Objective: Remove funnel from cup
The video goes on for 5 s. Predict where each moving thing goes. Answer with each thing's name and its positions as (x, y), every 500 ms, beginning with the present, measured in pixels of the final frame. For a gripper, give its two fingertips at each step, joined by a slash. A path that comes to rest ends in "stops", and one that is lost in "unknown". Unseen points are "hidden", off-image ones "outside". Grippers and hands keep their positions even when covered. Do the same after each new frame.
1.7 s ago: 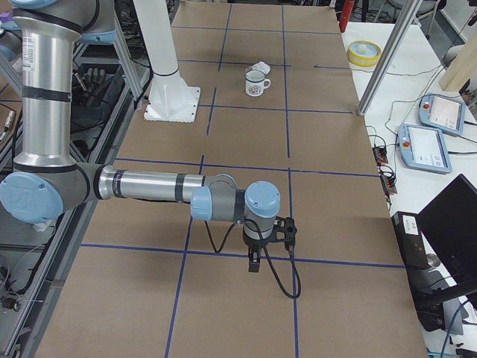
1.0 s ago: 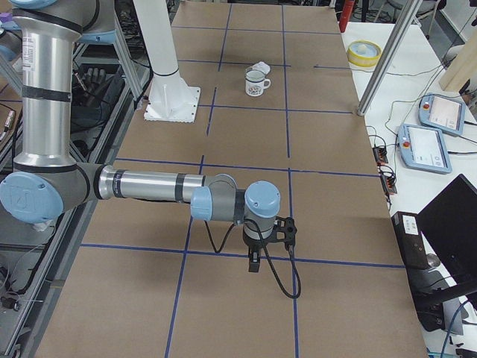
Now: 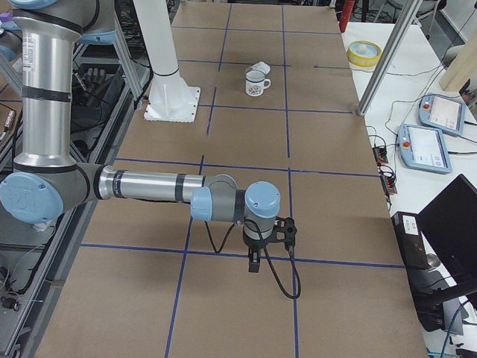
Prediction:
clear funnel: (255, 75) (255, 75) (255, 75) (255, 75) (255, 75) (255, 75) (255, 75) (255, 75) (254, 75) (255, 67) (257, 55)
robot's left gripper: outside (280, 16)/(280, 21) (269, 34)/(271, 41) (262, 46)/(265, 53) (261, 61)/(263, 70) (255, 72)/(257, 81) (252, 79)/(252, 85) (252, 82)/(253, 87) (253, 82)/(253, 85) (252, 80)/(252, 81) (250, 68)/(251, 69)

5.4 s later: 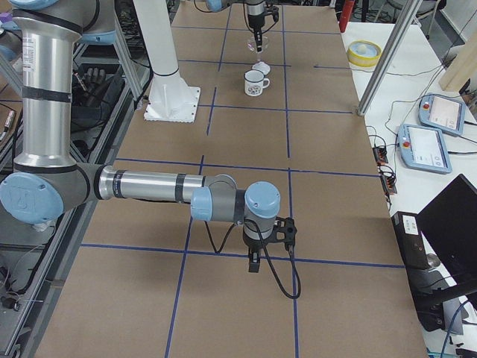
clear funnel: (258, 46) (273, 51) (288, 56) (303, 62) (303, 67) (301, 72) stops
robot's left gripper: (262, 48)/(262, 48) (283, 43)/(283, 43) (302, 50)/(303, 50) (309, 61)/(310, 61) (307, 67)/(307, 66) (305, 69)/(305, 69) (303, 70)/(307, 68) (299, 70)/(308, 66) (287, 58)/(293, 57) (274, 48)/(278, 51) (268, 52)/(270, 58)

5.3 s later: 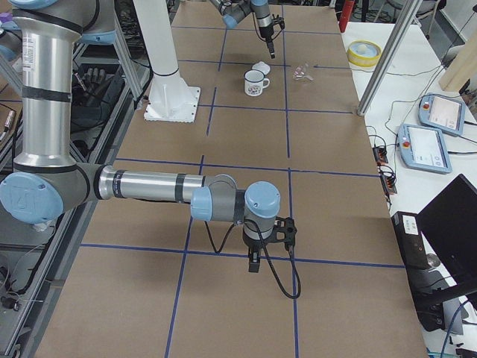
white lid with knob: (261, 69) (261, 69) (261, 69) (261, 69) (261, 69) (261, 69) (260, 62) (259, 56) (257, 52) (256, 60) (254, 66)
robot's left gripper: (270, 55)/(272, 62) (270, 57)/(271, 65) (265, 60)/(266, 68) (262, 61)/(263, 68) (260, 62)/(261, 69) (259, 64)/(259, 70) (258, 66)/(259, 69) (257, 58)/(257, 61) (254, 42)/(255, 45) (253, 54)/(254, 57) (251, 66)/(253, 69)

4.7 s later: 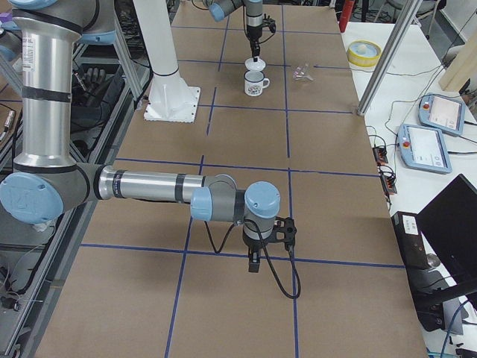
white lid with knob: (255, 64) (254, 68) (253, 72) stops
robot's left gripper: (252, 61)/(254, 64) (250, 69)/(252, 72) (250, 70)/(251, 74) (250, 71)/(251, 74) (250, 71)/(251, 74) (250, 71)/(251, 74) (250, 70)/(251, 74) (250, 70)/(251, 74) (250, 71)/(252, 74) (251, 71)/(252, 75) (250, 66)/(254, 75)

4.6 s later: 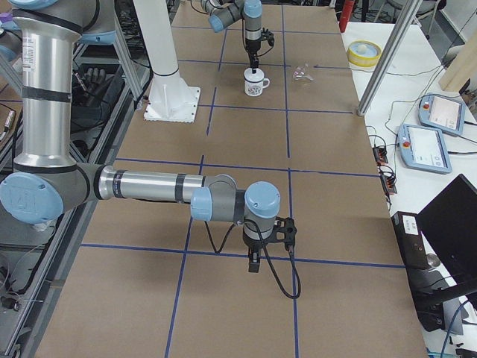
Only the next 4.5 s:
robot's left gripper: (251, 70)/(252, 75) (251, 66)/(254, 75) (260, 51)/(263, 59) (279, 29)/(278, 37) (289, 8)/(286, 15) outside/(280, 0) outside/(265, 0) outside/(261, 0) stops

